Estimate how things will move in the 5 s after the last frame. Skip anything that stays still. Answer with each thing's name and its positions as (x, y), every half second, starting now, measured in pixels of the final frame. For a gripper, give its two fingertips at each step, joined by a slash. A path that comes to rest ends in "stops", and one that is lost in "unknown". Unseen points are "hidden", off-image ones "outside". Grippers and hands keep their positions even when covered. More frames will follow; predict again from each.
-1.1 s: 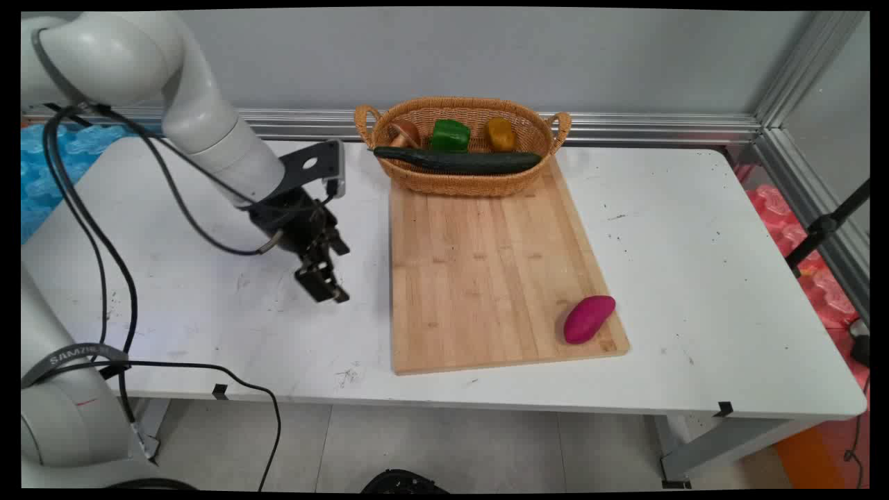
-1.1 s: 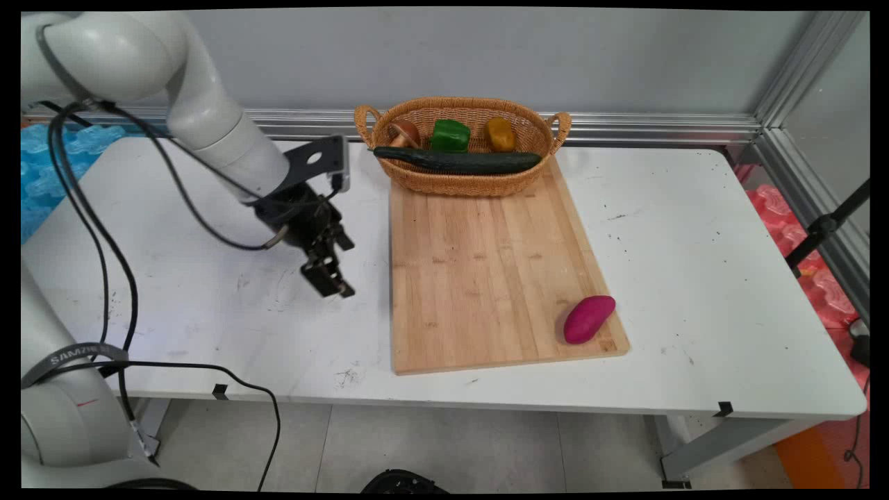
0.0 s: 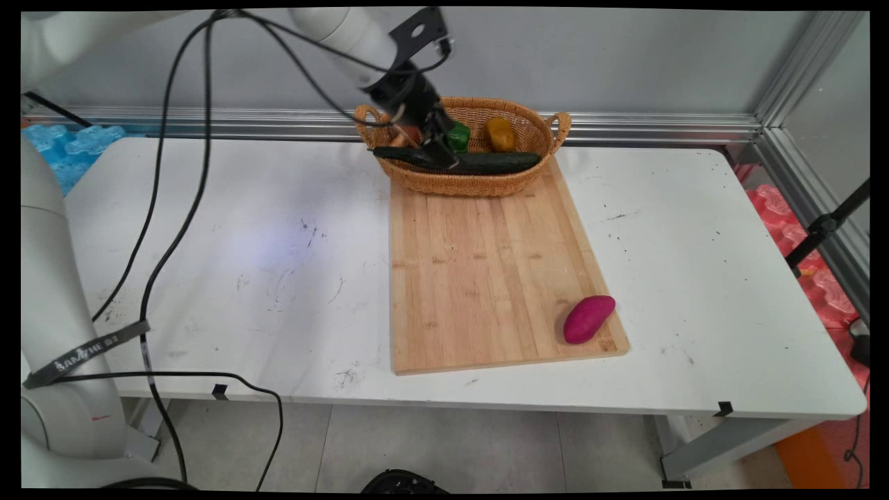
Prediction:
dark green cucumber: (458, 162) (458, 162) (458, 162) (458, 162) (458, 162) (458, 161) (458, 154) (457, 143) (464, 133) (480, 148) (482, 188)
robot gripper: (453, 164)/(451, 128) (470, 152)/(467, 118) (478, 156)/(474, 121) (476, 167)/(473, 134) (473, 173)/(472, 144) (472, 172)/(472, 149) (478, 163)/(475, 145) (481, 152)/(477, 135) (492, 143)/(488, 126) (512, 158)/(508, 140) (513, 199)/(512, 181)

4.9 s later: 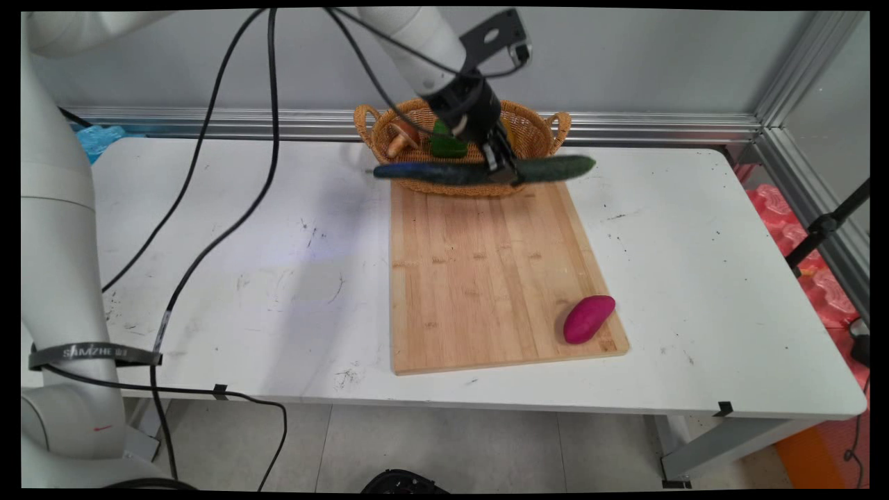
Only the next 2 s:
dark green cucumber: (485, 172) (476, 233) (479, 257) (483, 278) (488, 299)
robot gripper: (515, 182)/(514, 164) (508, 246)/(506, 226) (511, 269)/(509, 249) (514, 288)/(512, 268) (518, 308)/(515, 287)

